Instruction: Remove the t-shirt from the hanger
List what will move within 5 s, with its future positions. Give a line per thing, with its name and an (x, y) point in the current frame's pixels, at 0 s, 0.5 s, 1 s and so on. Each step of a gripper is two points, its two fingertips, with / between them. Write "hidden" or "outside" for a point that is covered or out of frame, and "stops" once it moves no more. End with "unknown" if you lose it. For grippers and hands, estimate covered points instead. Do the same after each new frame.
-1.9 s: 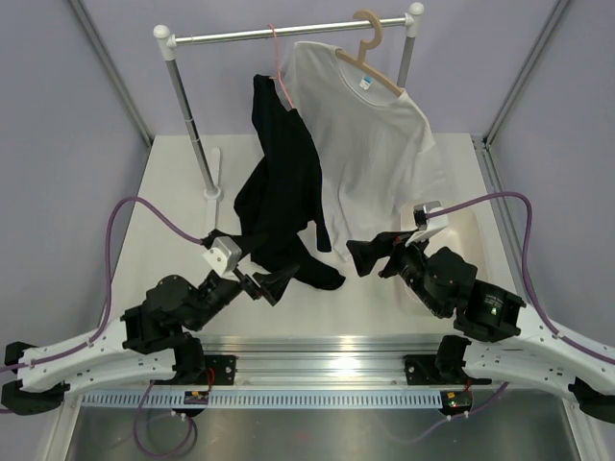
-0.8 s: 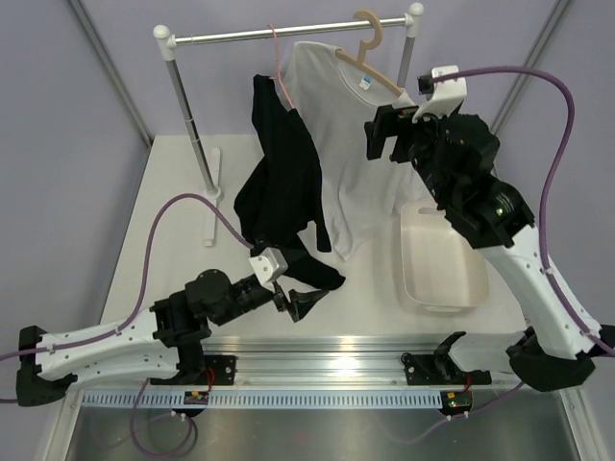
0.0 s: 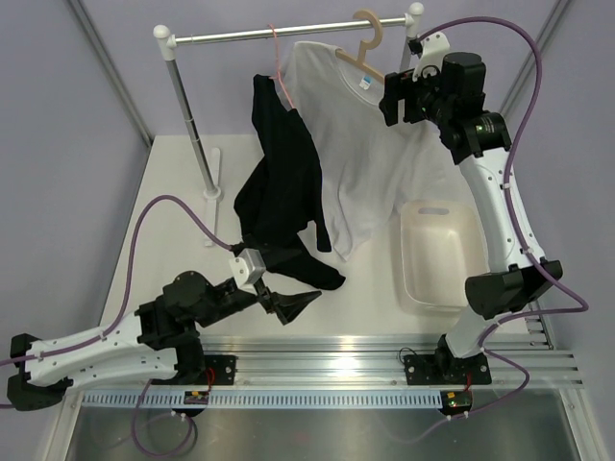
white t-shirt: (365, 149) (365, 149) (364, 147) (363, 145) (363, 144) (374, 157) (400, 187) (402, 229) (397, 286) (388, 335) (364, 328)
beige hanger: (360, 73) (360, 73) (364, 71) (364, 67) (366, 63) (377, 78) (418, 117) (431, 189) (427, 271) (398, 316) (365, 303)
robot's left gripper: (301, 252)/(320, 290) (301, 252)/(320, 290) (304, 253)/(323, 291) (305, 255)/(325, 292) (306, 255)/(325, 292) (301, 253)/(321, 289) (283, 239)/(296, 284) (214, 241)/(217, 291) (187, 249)/(183, 302) (199, 250)/(198, 306) (288, 247)/(294, 299)
robot's right gripper: (380, 104)/(413, 94) (377, 104)/(400, 94) (382, 98)/(385, 97) (382, 95)/(384, 94) (386, 88)/(388, 87) (399, 95)/(402, 94) (434, 160)/(437, 160) (464, 218)/(468, 216) (472, 324)/(474, 321) (443, 356)/(444, 353) (404, 329)/(404, 326)

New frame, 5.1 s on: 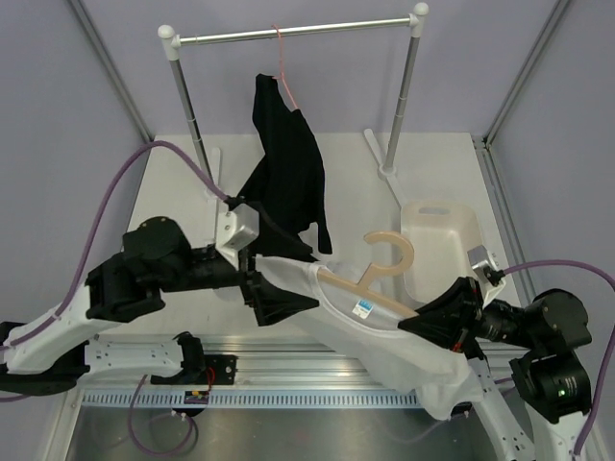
white t-shirt: (357, 324) (349, 326) (349, 325) (335, 322) (285, 311) (258, 309) (257, 307) (250, 310) (258, 309) (280, 298) (296, 291)
beige hanger: (357, 298) (344, 285) (341, 286) (323, 287) (278, 277) (265, 272) (262, 270) (252, 274) (272, 278) (310, 264) (335, 253)
robot's left gripper: (313, 251)/(319, 301) (355, 257)/(359, 299) (377, 273)/(377, 277) (368, 276)/(369, 276) (277, 246)/(277, 247) (282, 246)/(282, 246) (257, 246)/(257, 246) (253, 250)/(253, 250) (268, 249)/(268, 250) (295, 233)/(295, 234) (319, 228)/(319, 228)
robot's right gripper: (400, 320)/(400, 317) (390, 307)/(390, 304) (390, 308)/(389, 305) (389, 306)/(389, 274) (393, 289)/(404, 257) (383, 274)/(386, 263) (383, 253)/(383, 253) (380, 253)/(380, 253) (376, 260)/(376, 260) (376, 238)/(376, 238) (372, 229)/(372, 229)

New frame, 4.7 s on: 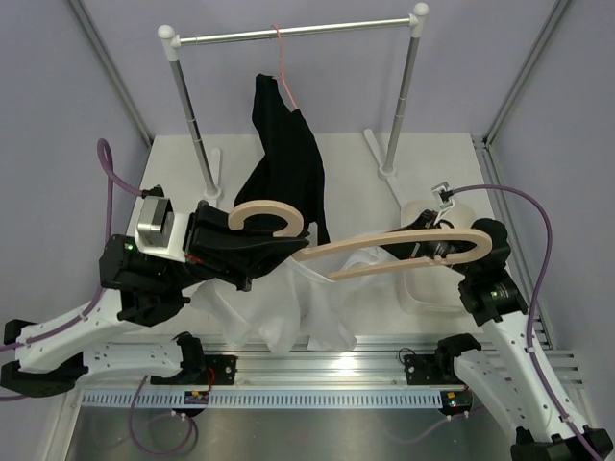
white t-shirt: (287, 295) (300, 289) (309, 287) (315, 288) (306, 288) (303, 288) (302, 288) (303, 295) (320, 285) (344, 267) (334, 283)
beige hanger: (323, 259) (342, 250) (357, 250) (369, 257) (363, 265) (323, 266) (276, 263) (262, 252) (253, 250) (254, 265) (269, 305)
robot's left gripper: (304, 236)/(304, 236) (331, 227)/(331, 228) (323, 237)/(323, 237) (340, 241)/(340, 242) (322, 250)/(322, 251) (248, 262)/(248, 263) (220, 270)/(220, 270) (185, 264)/(185, 265) (134, 263)/(134, 264) (199, 269)/(199, 269) (245, 286)/(245, 287)
robot's right gripper: (374, 237)/(374, 237) (370, 226)/(370, 226) (369, 224)/(369, 224) (370, 221)/(370, 221) (359, 217)/(359, 217) (363, 201)/(363, 201) (351, 204)/(351, 204) (345, 211)/(345, 211) (363, 188)/(363, 188) (370, 196)/(370, 196) (359, 220)/(384, 213)

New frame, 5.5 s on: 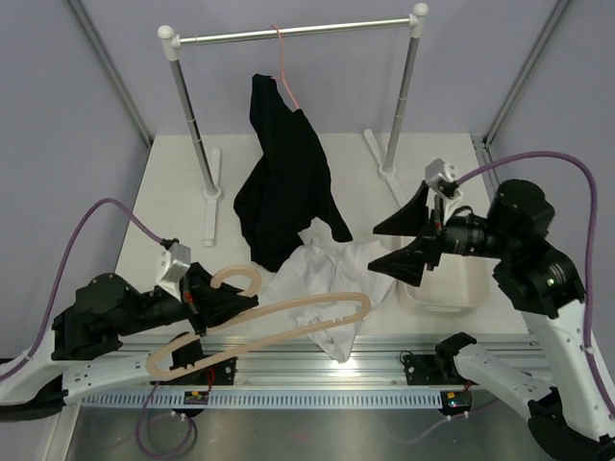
beige hanger: (256, 328) (269, 325) (279, 322) (326, 286) (390, 270) (428, 251) (401, 187) (384, 139) (367, 110) (366, 95) (363, 89)
robot's left gripper: (259, 298)/(259, 299) (286, 302)/(287, 303) (290, 302)/(290, 302) (279, 280)/(286, 319) (265, 272)/(273, 309) (262, 270)/(270, 306) (271, 263)/(285, 296) (261, 260)/(274, 294) (253, 266)/(266, 300) (255, 269)/(269, 303) (259, 273)/(273, 306)
robot's right gripper: (368, 262)/(372, 229) (326, 314)/(322, 283) (316, 331)/(314, 314) (333, 312)/(336, 296) (376, 295)/(386, 286) (417, 280)/(427, 274) (363, 198)/(380, 193) (353, 149)/(368, 150) (341, 114)/(353, 117) (346, 94)/(355, 98) (344, 87)/(353, 91)

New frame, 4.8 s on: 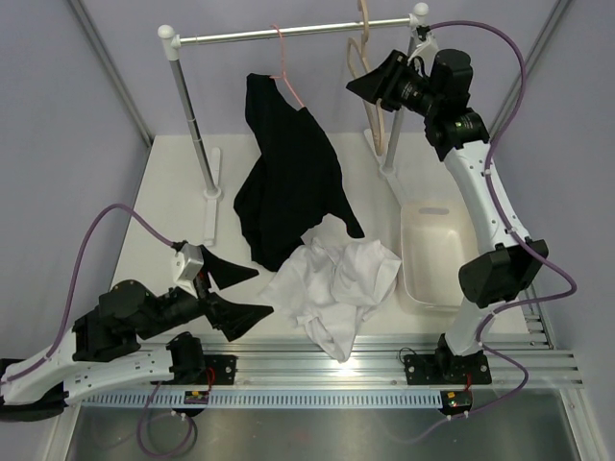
white t-shirt: (334, 283) (334, 283) (334, 283) (334, 283) (332, 284) (325, 286) (342, 274) (406, 241) (373, 269) (360, 282) (439, 227)
beige hanger: (366, 86) (358, 93) (356, 92) (351, 91) stops
black t-shirt: (291, 177) (291, 177) (291, 177) (291, 177) (291, 176) (290, 175) (301, 173) (348, 168) (331, 156) (306, 157) (302, 165)
thin pink hanger: (284, 91) (284, 91) (284, 91) (284, 91) (284, 91) (284, 91) (288, 90) (307, 85) (306, 88) (294, 88) (291, 87)
robot's left gripper: (259, 272)/(273, 306) (261, 273)/(276, 307) (271, 263)/(289, 295) (267, 252)/(291, 275) (251, 255)/(271, 278) (245, 258)/(263, 281) (241, 263)/(256, 286) (235, 264)/(247, 288) stops
robot's right gripper: (348, 86)/(356, 90) (340, 92)/(352, 97) (374, 134)/(405, 139) (371, 226)/(403, 222) (336, 287)/(367, 277) (313, 296)/(342, 285) (346, 284)/(347, 284) (419, 226)/(419, 226) (380, 260)/(380, 260) (365, 251)/(365, 251) (525, 151)/(525, 151)

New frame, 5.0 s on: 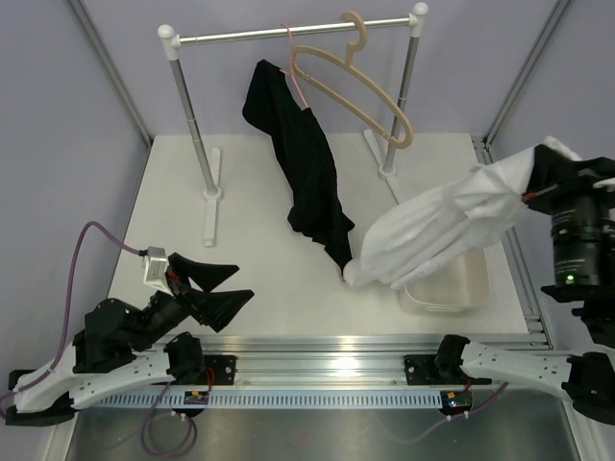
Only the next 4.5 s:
white t-shirt: (448, 221) (518, 213) (483, 217) (460, 236) (443, 255) (437, 262) (436, 263) (433, 257) stops
robot's left gripper: (238, 267)/(252, 289) (245, 267)/(260, 290) (257, 271)/(271, 296) (260, 271)/(273, 297) (261, 273)/(274, 300) (260, 273)/(273, 300) (268, 276)/(284, 301) (267, 275)/(282, 301) (258, 279)/(271, 304) (259, 281)/(272, 305)
robot's right gripper: (540, 145)/(540, 145) (581, 103)/(581, 103) (539, 126)/(539, 126) (508, 142)/(508, 142) (450, 171)/(450, 171) (445, 202)/(445, 202) (435, 220)/(445, 226) (430, 203)/(444, 210) (404, 248)/(421, 256) (414, 257)/(417, 259)

